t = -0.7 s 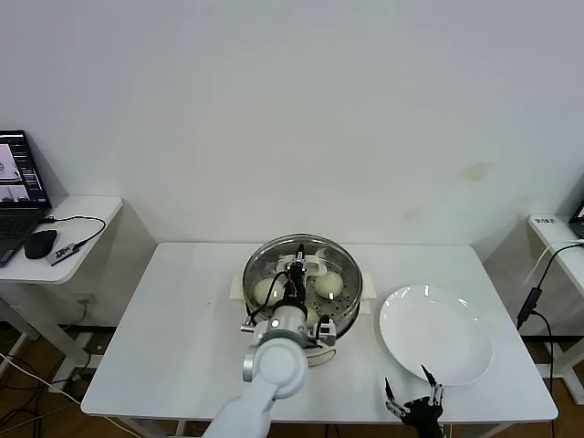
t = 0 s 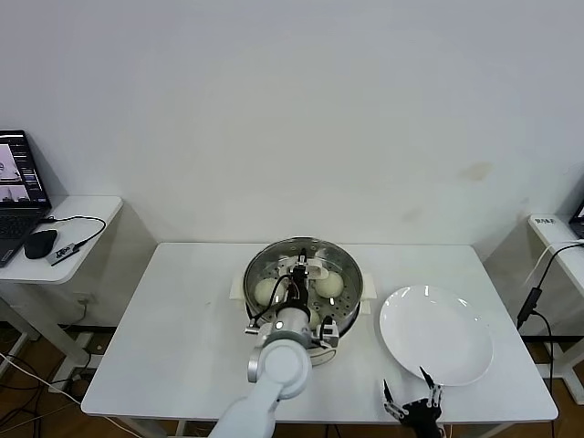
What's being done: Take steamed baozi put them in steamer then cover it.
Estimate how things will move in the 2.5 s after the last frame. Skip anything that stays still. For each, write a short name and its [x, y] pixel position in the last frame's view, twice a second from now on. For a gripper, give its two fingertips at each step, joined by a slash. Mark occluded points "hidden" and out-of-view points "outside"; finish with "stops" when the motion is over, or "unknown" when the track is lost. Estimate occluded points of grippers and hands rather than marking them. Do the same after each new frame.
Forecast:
robot's left gripper: [307, 249]/[307, 251] [309, 243]/[310, 259] [301, 245]/[306, 272] [235, 266]/[263, 291] [174, 324]/[217, 330] [161, 360]/[202, 357]
robot's right gripper: [420, 366]/[386, 378] [419, 368]/[384, 380] [421, 372]/[387, 384] [424, 373]/[389, 385] [433, 377]/[396, 388] [424, 383]/[387, 394]

